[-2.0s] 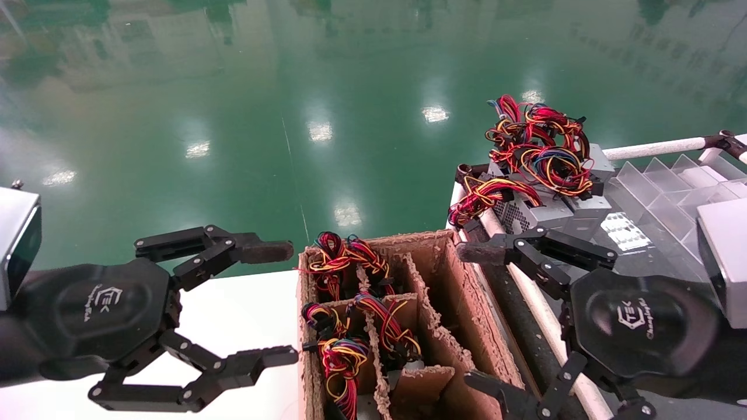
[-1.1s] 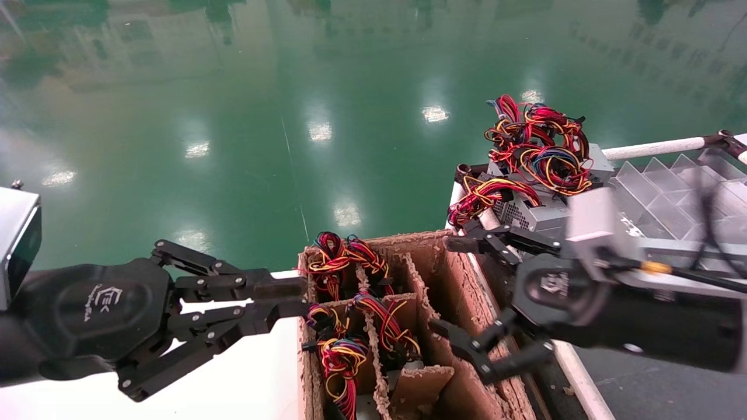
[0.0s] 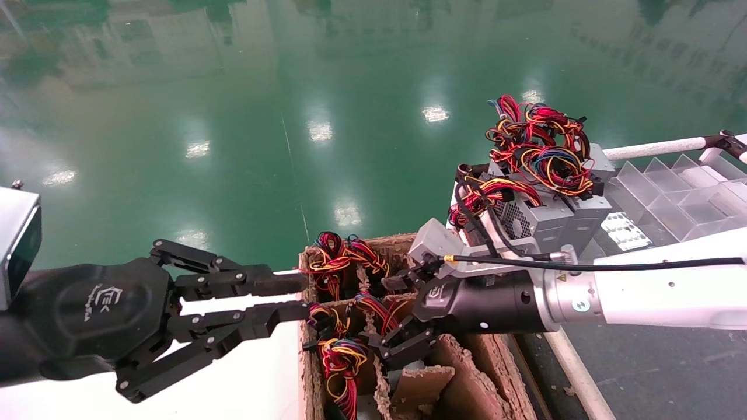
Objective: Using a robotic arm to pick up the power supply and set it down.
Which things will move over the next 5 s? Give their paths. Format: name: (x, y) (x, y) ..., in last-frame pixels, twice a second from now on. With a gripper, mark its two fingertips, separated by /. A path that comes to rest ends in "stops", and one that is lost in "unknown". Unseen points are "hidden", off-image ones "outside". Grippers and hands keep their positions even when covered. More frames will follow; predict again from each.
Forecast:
gray power supply with colored cables: (397, 354) (397, 354) (397, 354) (397, 354) (398, 352) (400, 343) (414, 313) (445, 250) (508, 184) (568, 196) (559, 222)
robot's left gripper: (295, 263)/(295, 249) (291, 283)/(290, 232) (278, 310)/(279, 213) (270, 321)/(272, 206) stops
robot's right gripper: (365, 346)/(385, 301) (366, 344)/(384, 305) (366, 335)/(377, 312) (369, 326)/(372, 319) (372, 317)/(373, 315) (378, 293)/(379, 291) (402, 239)/(403, 237) (454, 139)/(455, 137) (545, 67)/(547, 65) (603, 82)/(604, 80) (622, 113)/(623, 112)

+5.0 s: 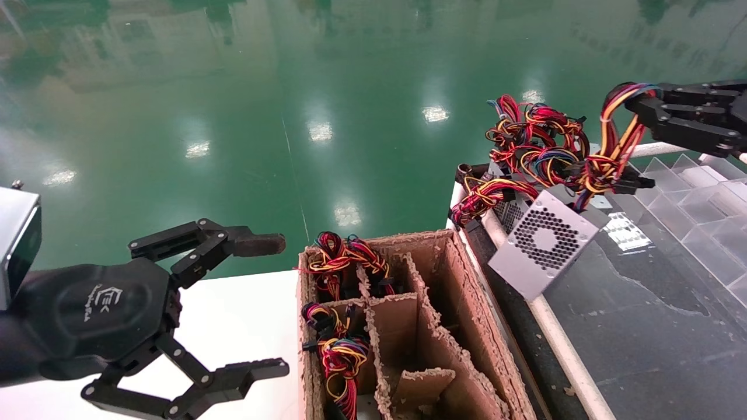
gray power supply with colored cables: (559, 222) (584, 222) (609, 222) (634, 223) (635, 199) (622, 193) (611, 193) stops
robot's right gripper: (622, 113)/(623, 112) (664, 118)/(666, 116) (673, 126)/(675, 124) (678, 123)/(681, 121) (680, 111)/(682, 110) (639, 99)/(641, 98) (614, 114)/(616, 113) (613, 120)/(616, 118) (616, 129)/(628, 121) (648, 81)/(682, 59) (619, 91)/(661, 56)

